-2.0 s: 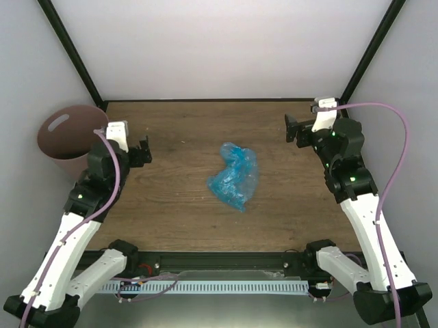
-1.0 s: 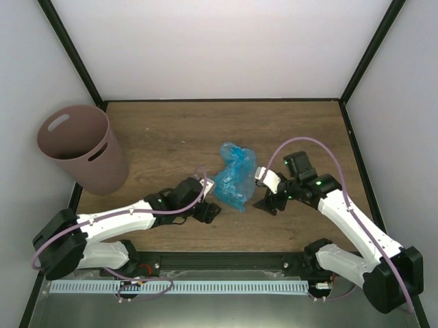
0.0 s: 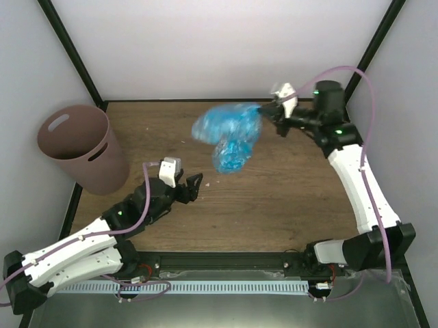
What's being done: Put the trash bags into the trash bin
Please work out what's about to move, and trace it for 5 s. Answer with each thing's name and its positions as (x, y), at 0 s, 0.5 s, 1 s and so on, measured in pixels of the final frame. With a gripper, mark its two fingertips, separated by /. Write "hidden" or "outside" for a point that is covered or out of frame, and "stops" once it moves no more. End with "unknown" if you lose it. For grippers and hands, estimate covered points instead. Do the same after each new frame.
blue plastic trash bag: (229, 133) (232, 156) (238, 167) (242, 170) (233, 175) (227, 178) (227, 178) (227, 178) (228, 177) (239, 162) (247, 134)
left gripper: (203, 174)/(199, 179) (205, 180)/(203, 186) (218, 179)/(214, 185) (231, 168)/(228, 174) (214, 171)/(212, 176) (199, 172)/(199, 178) (210, 171)/(208, 177) (242, 179)/(240, 184) (246, 181)/(245, 184) (230, 153)/(230, 155) (217, 139)/(216, 141)
right gripper: (258, 109)/(259, 111) (259, 159)/(259, 162) (259, 175)/(262, 178) (263, 152)/(267, 157) (261, 166)/(263, 170) (259, 176)/(260, 180) (258, 167)/(260, 170) (256, 177)/(258, 180) (259, 174)/(260, 176) (271, 148)/(272, 150) (280, 135)/(280, 137)

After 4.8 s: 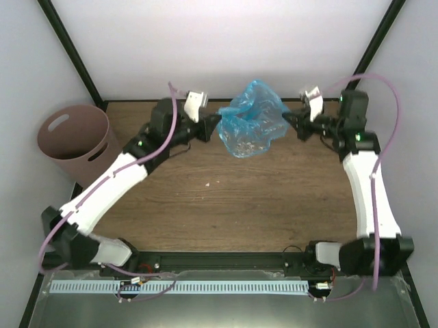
blue plastic trash bag: (253, 120) (236, 161) (235, 171) (235, 172) (235, 172) (235, 172) (235, 172) (234, 172) (228, 172) (223, 174) (222, 175)
left gripper: (222, 116)/(221, 118) (206, 186)/(205, 188) (212, 182)/(209, 187) (230, 192)/(226, 197) (246, 189)/(242, 194) (252, 195)/(247, 199) (259, 189)/(254, 193) (237, 166)/(238, 168) (218, 165)/(218, 168) (215, 175)/(214, 177) (217, 178)/(216, 180)
right gripper: (282, 114)/(283, 116) (275, 176)/(276, 179) (273, 172)/(274, 174) (272, 170)/(272, 172) (272, 170)/(272, 172) (272, 169)/(272, 172) (273, 169)/(273, 171) (271, 168)/(272, 170) (273, 166)/(274, 168) (274, 172)/(276, 174) (251, 192)/(256, 194)

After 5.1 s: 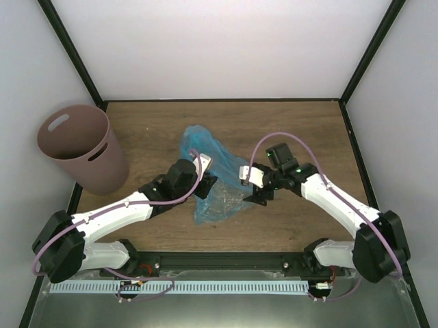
blue plastic trash bag: (222, 175) (221, 175) (218, 175) (221, 175) (229, 175) (232, 175) (231, 175) (230, 133) (246, 112) (229, 162) (237, 130)
left gripper: (218, 177)/(216, 180) (220, 180)/(216, 184) (217, 195)/(212, 201) (193, 183)/(190, 185) (197, 183)/(196, 185) (203, 187)/(203, 189) (199, 192)/(198, 195) (206, 105)/(206, 108) (218, 160)/(218, 163) (200, 168)/(200, 171) (189, 133)/(189, 135)
right gripper: (243, 199)/(248, 200) (236, 177)/(241, 180) (229, 159)/(230, 161) (237, 156)/(238, 158) (249, 152)/(250, 154) (250, 157)/(251, 159) (250, 158)/(252, 161) (252, 99)/(253, 101) (273, 147)/(274, 149) (277, 167)/(278, 170) (294, 86)/(295, 89)

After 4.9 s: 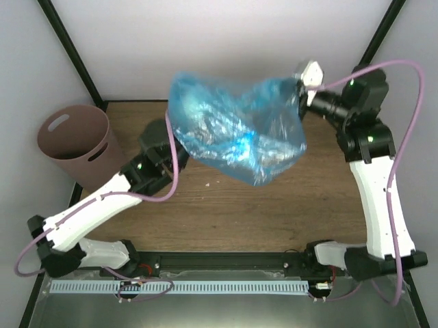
blue plastic trash bag: (237, 128) (237, 146) (240, 161) (245, 117) (248, 66) (245, 168) (248, 147) (247, 84) (242, 128) (243, 150) (258, 151)
left gripper: (188, 133)/(188, 136) (200, 129)/(200, 132) (211, 130)/(211, 132) (215, 79)/(215, 82) (212, 103)/(212, 106) (194, 143)/(195, 145) (172, 112)/(174, 113) (206, 127)/(206, 130) (210, 132)/(208, 135) (220, 142)/(215, 146) (201, 140)/(196, 146)
right gripper: (296, 83)/(297, 85) (281, 110)/(282, 112) (268, 127)/(268, 129) (279, 67)/(280, 69) (286, 94)/(287, 96) (290, 150)/(290, 153) (304, 101)/(305, 104) (271, 135)/(272, 137) (278, 126)/(278, 128) (284, 126)/(284, 128) (309, 127)/(309, 129)

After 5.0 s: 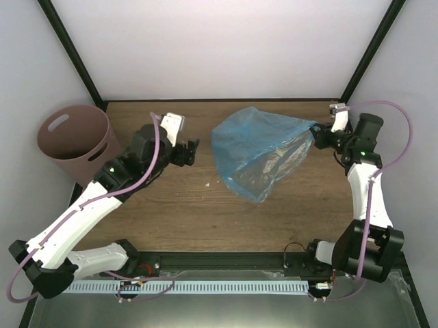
blue plastic trash bag: (259, 151) (265, 153) (266, 156) (266, 156) (266, 156) (266, 156) (273, 154) (296, 152) (318, 150) (329, 148) (345, 133)
mauve trash bin: (84, 148) (84, 148) (84, 148) (84, 148) (84, 148) (97, 149) (135, 150) (188, 154) (234, 165) (244, 167) (244, 167)
left gripper: (199, 139)/(194, 146) (162, 107)/(160, 115) (129, 117)/(121, 121) (115, 124)/(104, 126) (109, 125)/(106, 126) (122, 126)/(119, 127) (161, 130)/(158, 131) (218, 142)/(216, 143) (267, 166)/(265, 166) (279, 167)/(275, 167) (284, 162)/(277, 166)
right gripper: (311, 127)/(311, 129) (310, 141)/(310, 143) (309, 143)/(309, 145) (308, 143)/(308, 146) (307, 144)/(307, 146) (308, 144)/(308, 146) (319, 134)/(319, 136) (345, 123)/(345, 125) (366, 123)/(365, 125) (372, 116)/(371, 118) (389, 86)/(387, 88)

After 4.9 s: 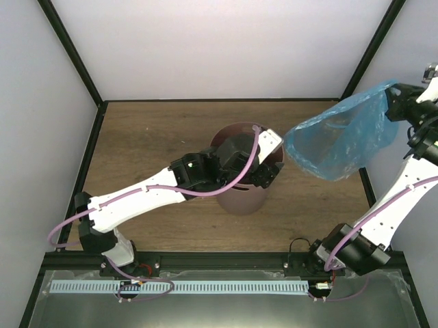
blue plastic trash bag: (344, 135) (354, 122) (349, 122) (339, 126) (332, 129) (332, 131) (329, 120) (315, 110) (300, 106) (284, 111) (264, 119)
left gripper: (284, 163)/(276, 167) (286, 154)/(278, 160) (295, 148)/(287, 154) (295, 140)/(287, 146) (281, 128)/(276, 134) (280, 122)/(279, 125) (283, 91)/(283, 94) (267, 72)/(267, 75) (243, 68)/(243, 71) (232, 68)/(232, 71) (218, 71)/(218, 74)
right gripper: (388, 87)/(387, 90) (393, 73)/(391, 76) (390, 72)/(388, 75) (386, 76)/(383, 79) (382, 80)/(379, 82) (381, 80)/(378, 83) (386, 68)/(383, 72) (383, 61)/(380, 65) (381, 57)/(378, 60) (358, 52)/(355, 58) (318, 50)/(314, 61)

